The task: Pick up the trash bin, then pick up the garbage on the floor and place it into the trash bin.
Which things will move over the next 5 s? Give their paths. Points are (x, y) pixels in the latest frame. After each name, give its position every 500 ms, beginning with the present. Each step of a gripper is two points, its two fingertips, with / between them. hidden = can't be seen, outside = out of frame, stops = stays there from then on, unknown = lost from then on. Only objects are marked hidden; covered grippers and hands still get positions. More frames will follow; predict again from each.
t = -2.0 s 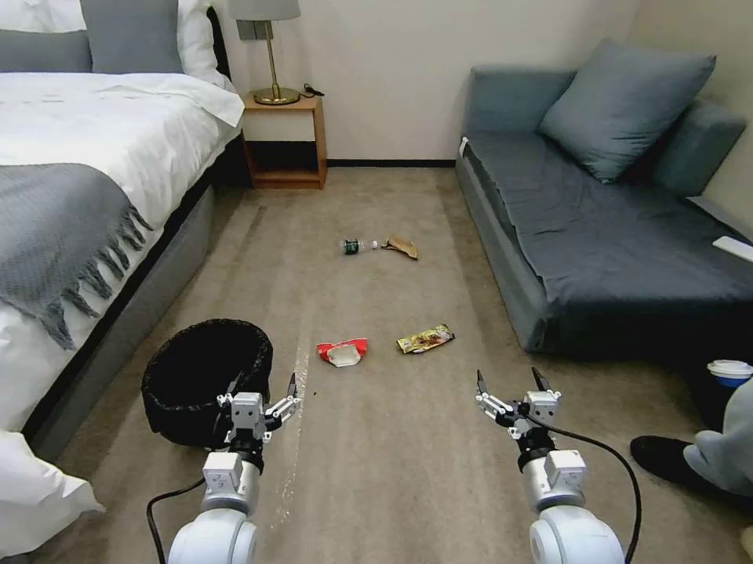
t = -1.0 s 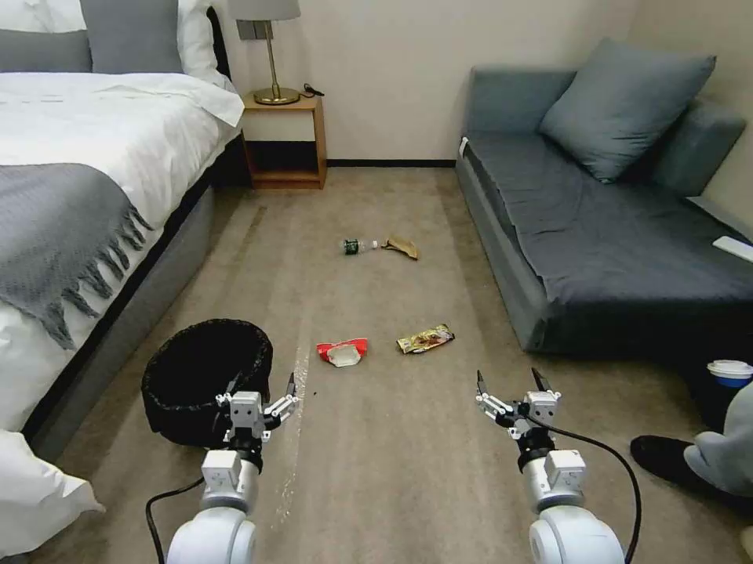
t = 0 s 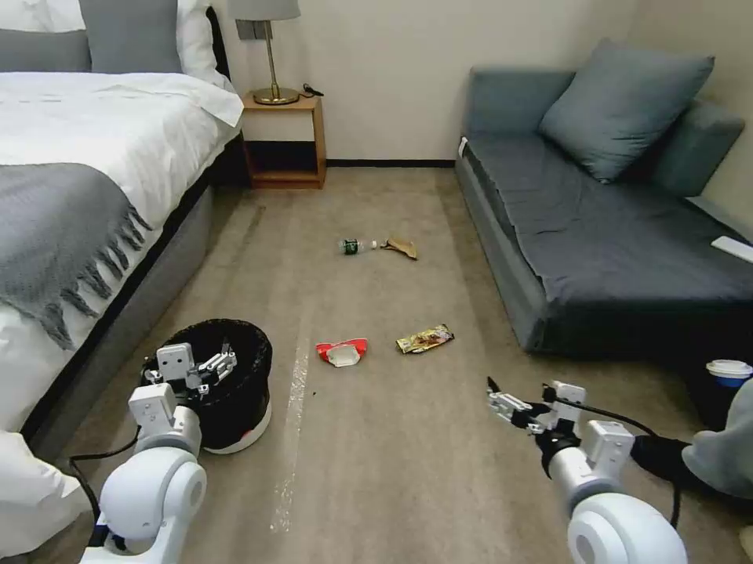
trash bin with black liner: (208, 385) (208, 385) (208, 385) (208, 385) (208, 385) (206, 388) (201, 378) (174, 374) stops
red and white wrapper: (342, 351) (342, 351) (342, 351) (342, 351) (342, 351) (342, 351) (342, 351) (342, 351) (341, 362) (340, 384) (338, 407)
yellow snack wrapper: (426, 340) (426, 340) (426, 340) (426, 340) (426, 340) (426, 340) (426, 340) (426, 340) (426, 349) (429, 369) (431, 391)
clear plastic bottle with green label: (359, 247) (359, 247) (359, 247) (359, 247) (359, 247) (359, 247) (359, 247) (359, 247) (357, 251) (356, 262) (356, 274)
robot's left gripper: (170, 350)/(229, 340) (127, 347)/(188, 335) (90, 368)/(146, 345) (118, 389)/(166, 365) (144, 396)/(179, 375) (159, 398)/(170, 392) (141, 370)/(141, 370) (99, 363)/(99, 363) (105, 362)/(106, 362) (108, 364)/(109, 364) (110, 365)/(111, 365)
robot's right gripper: (546, 386)/(492, 379) (542, 383)/(489, 377) (548, 378)/(494, 372) (550, 377)/(495, 371) (540, 378)/(486, 373) (538, 380)/(484, 376) (537, 379)/(483, 374) (529, 372)/(478, 363) (528, 371)/(478, 363) stops

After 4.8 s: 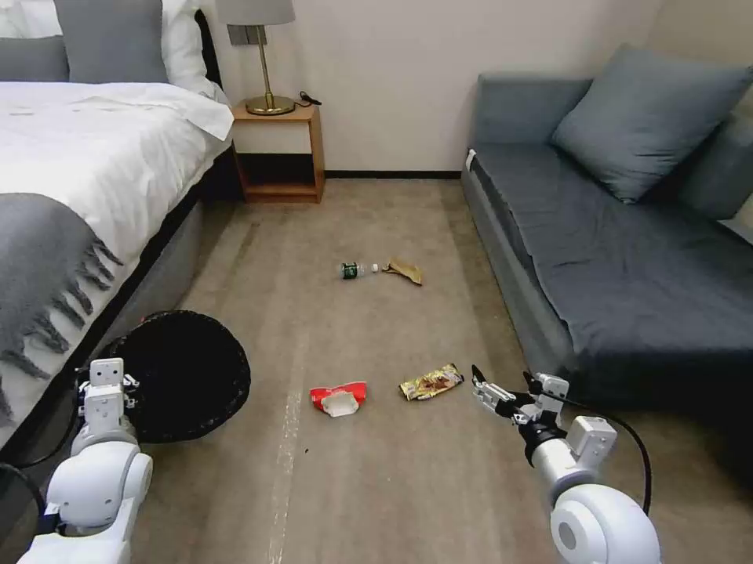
trash bin with black liner: (175, 377) (175, 378) (175, 378) (177, 374) (178, 373) (181, 378) (191, 376) (190, 379) (189, 383) (185, 388) (184, 390)
red and white wrapper: (339, 398) (337, 420) (335, 442) (333, 454) (333, 459) (333, 459) (333, 459) (335, 449) (337, 440) (337, 422) (333, 388)
yellow snack wrapper: (431, 383) (433, 403) (435, 424) (437, 434) (439, 438) hidden (439, 438) stops
clear plastic bottle with green label: (356, 270) (355, 280) (354, 291) (354, 296) stops
robot's left gripper: (110, 365)/(110, 365) (114, 370)/(114, 370) (114, 369)/(114, 369) (113, 360)/(113, 360) (118, 366)/(119, 366) (112, 368)/(112, 368) (127, 366)/(127, 366) (129, 368)/(129, 368) (125, 373)/(125, 373) (121, 378)/(121, 378) (119, 380)/(119, 380)
robot's right gripper: (526, 374)/(476, 367) (522, 382)/(471, 377) (513, 387)/(463, 384) (481, 388)/(434, 392) (400, 399)/(365, 427) (339, 418)/(312, 456) (360, 431)/(336, 465) (364, 440)/(351, 462) (354, 446)/(353, 446) (352, 424)/(352, 424) (350, 396)/(349, 396)

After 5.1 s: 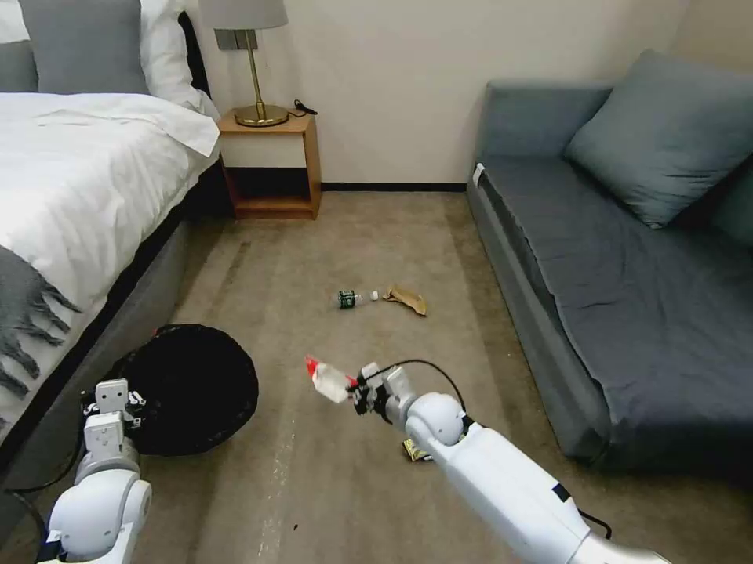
trash bin with black liner: (184, 390) (196, 377) (216, 375) (222, 376) (218, 379) (213, 380) (216, 381) (218, 384) (218, 388) stops
red and white wrapper: (332, 381) (287, 308) (211, 342) (219, 402) (213, 411) (208, 409) (212, 412) (215, 413) (214, 416) stops
robot's left gripper: (120, 380)/(121, 380) (136, 365)/(136, 365) (156, 365)/(156, 365) (164, 365)/(165, 365) (159, 368)/(159, 368) (151, 367)/(151, 367) (157, 367)/(157, 367) (161, 371)/(161, 371) (159, 373)/(159, 373) (158, 378)/(159, 377) (155, 379)/(155, 379)
robot's right gripper: (349, 388)/(349, 388) (296, 326)/(296, 326) (231, 357)/(231, 357) (252, 389)/(243, 393) (265, 372)/(234, 388) (359, 333)/(325, 361) (444, 366)/(429, 404) (449, 411)/(441, 454) (455, 415)/(449, 456) stops

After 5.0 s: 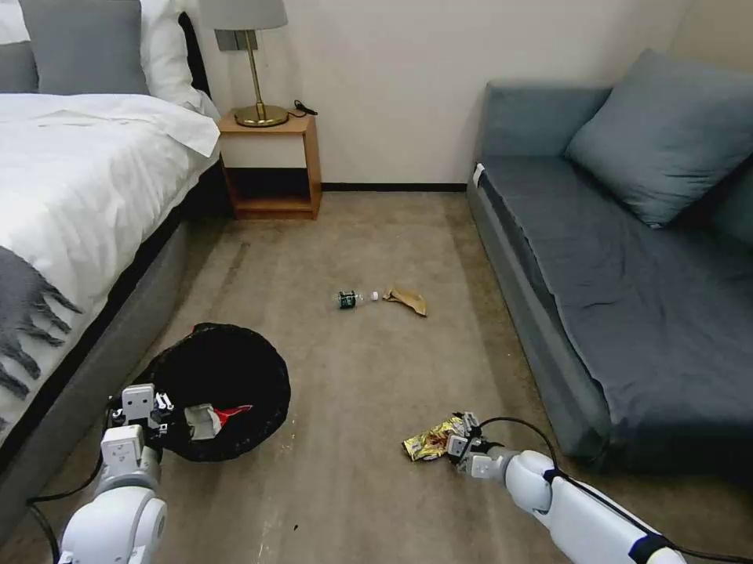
trash bin with black liner: (215, 392) (215, 392) (215, 392) (216, 392) (218, 389) (225, 390) (234, 392) (238, 389) (239, 388) (231, 388) (228, 386)
red and white wrapper: (211, 420) (211, 420) (211, 420) (211, 418) (214, 416) (221, 416) (231, 417) (238, 414) (239, 414) (230, 414) (227, 412)
yellow snack wrapper: (439, 438) (435, 436) (432, 430) (419, 417) (375, 365) (295, 323) (232, 341) (230, 369) (226, 396) (223, 397) (229, 387)
robot's left gripper: (155, 379)/(155, 379) (155, 380)/(155, 380) (154, 379)/(154, 379) (155, 377)/(156, 377) (157, 376)/(157, 376) (165, 375)/(165, 375) (178, 376)/(179, 376) (181, 372)/(181, 372) (184, 373)/(184, 373) (173, 374)/(173, 374) (172, 371)/(172, 371)
robot's right gripper: (455, 413)/(450, 453) (448, 412)/(443, 447) (438, 422)/(436, 438) (429, 426)/(429, 426) (396, 369)/(396, 369) (288, 305)/(288, 305) (224, 347)/(224, 347) (229, 385)/(224, 391) (243, 365)/(217, 390) (335, 299)/(296, 316) (428, 330)/(392, 340)

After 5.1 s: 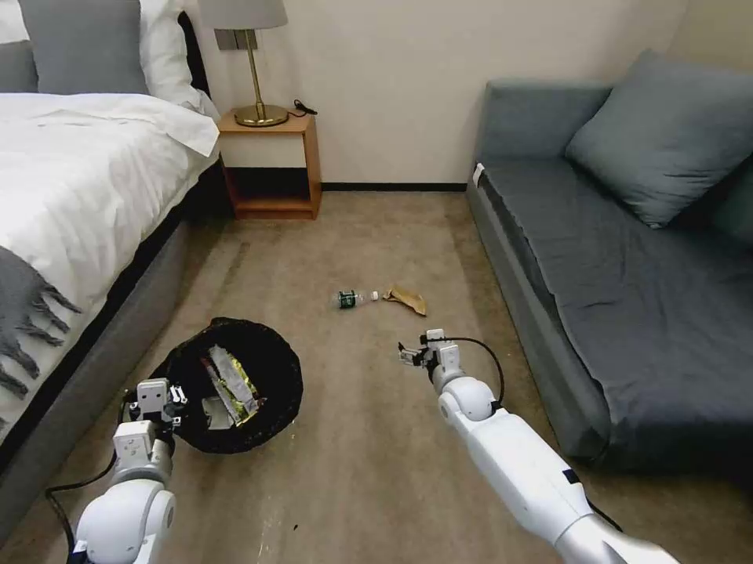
red and white wrapper: (227, 411) (226, 413) (227, 413) (228, 413) (226, 416) (222, 417) (222, 416) (221, 417) (217, 418) stops
yellow snack wrapper: (232, 384) (240, 395) (242, 397) (243, 397) (242, 400) (238, 400) (239, 400) (237, 400) (234, 402) stops
clear plastic bottle with green label: (354, 298) (354, 302) (351, 319) (351, 335) (350, 353) (349, 378) (346, 405) (346, 436) (346, 449) stops
robot's left gripper: (172, 371)/(172, 371) (172, 374)/(172, 374) (173, 375)/(173, 375) (175, 373)/(176, 373) (176, 375)/(176, 375) (173, 376)/(173, 376) (170, 377)/(170, 377) (171, 378)/(171, 378) (167, 377)/(167, 377) (160, 379)/(160, 379) (157, 379)/(158, 379)
robot's right gripper: (435, 334)/(399, 342) (436, 333)/(400, 340) (434, 333)/(399, 340) (435, 336)/(400, 343) (439, 337)/(403, 345) (439, 337)/(404, 346) (437, 341)/(402, 350) (431, 349)/(396, 361) (379, 344)/(353, 371) (352, 389)/(344, 427) (356, 409)/(355, 448)

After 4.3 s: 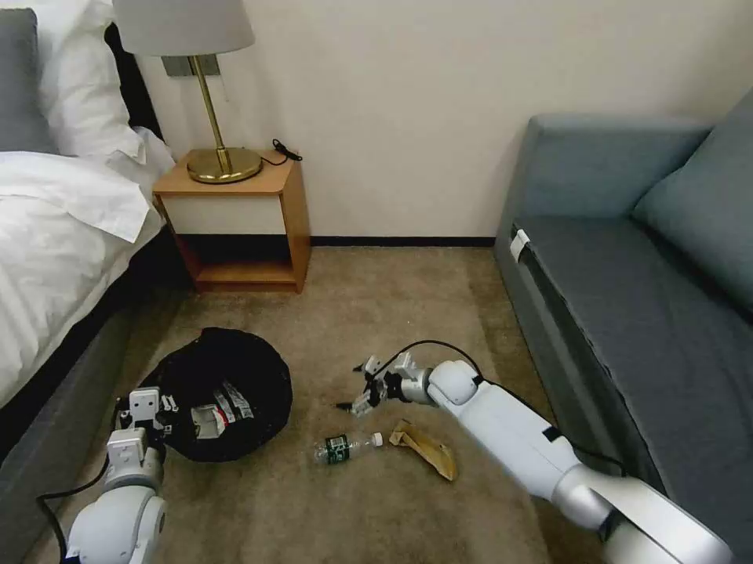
clear plastic bottle with green label: (346, 449) (346, 445) (347, 440) (347, 425) (345, 367) (343, 308) (308, 318) (265, 345) (236, 365) (231, 374) (225, 384)
robot's right gripper: (355, 370)/(339, 404) (355, 404)/(353, 444) (355, 416)/(353, 455) (354, 427)/(353, 446) (349, 424)/(347, 439) (352, 319)/(345, 330) (275, 301)/(263, 308) (241, 355)/(229, 366) (261, 370)/(241, 390) (274, 367)/(243, 403) (338, 348)/(312, 382)

